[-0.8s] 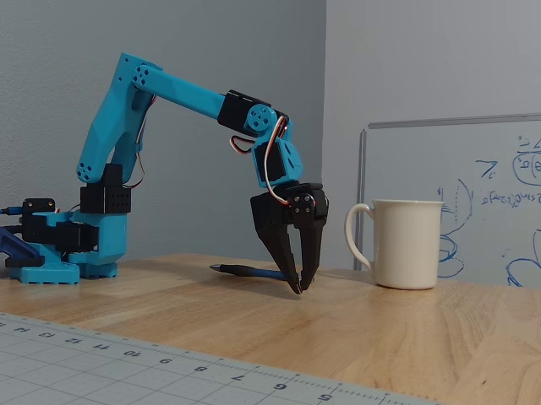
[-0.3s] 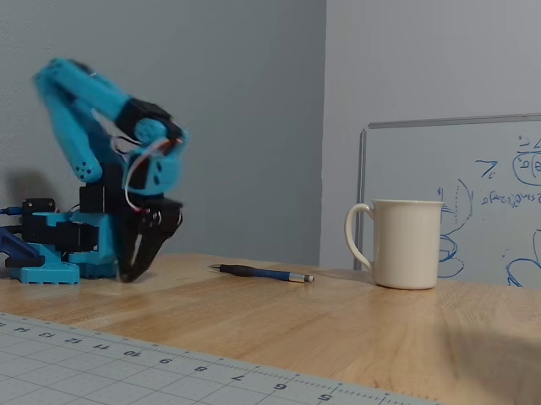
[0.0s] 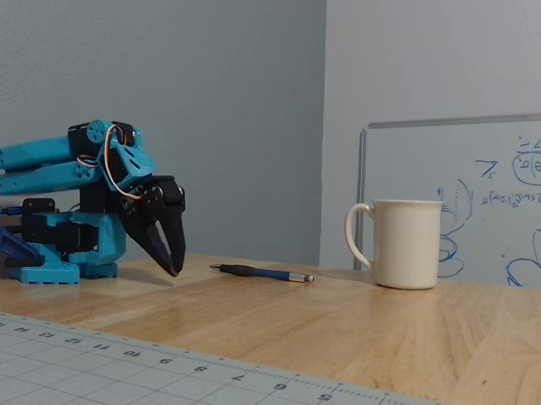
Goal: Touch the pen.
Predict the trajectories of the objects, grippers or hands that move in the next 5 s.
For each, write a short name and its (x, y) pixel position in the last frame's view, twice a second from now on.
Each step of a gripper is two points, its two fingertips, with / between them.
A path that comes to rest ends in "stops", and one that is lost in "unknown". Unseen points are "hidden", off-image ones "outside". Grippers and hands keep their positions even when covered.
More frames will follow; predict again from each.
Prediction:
gripper: (179, 276)/(179, 276) (179, 275)/(179, 275) (178, 276)/(178, 276) (178, 276)/(178, 276) (212, 239)/(212, 239) (250, 233)/(250, 233) (253, 250)/(253, 250) (260, 260)/(260, 260) (263, 266)/(263, 266) (266, 271)/(266, 271) (265, 272)/(265, 272)

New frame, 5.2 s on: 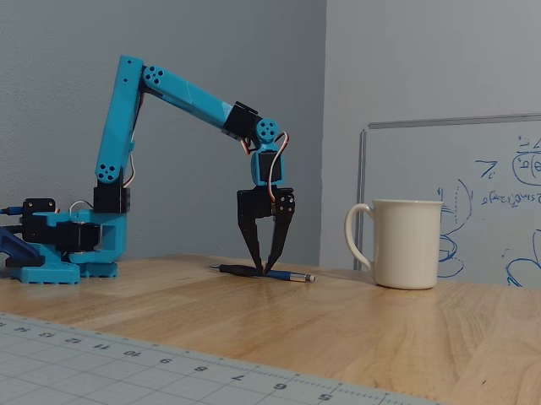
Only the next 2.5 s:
gripper: (265, 272)/(265, 272) (265, 272)/(265, 272) (274, 264)/(274, 263) (271, 269)/(271, 269) (271, 269)/(271, 269) unknown

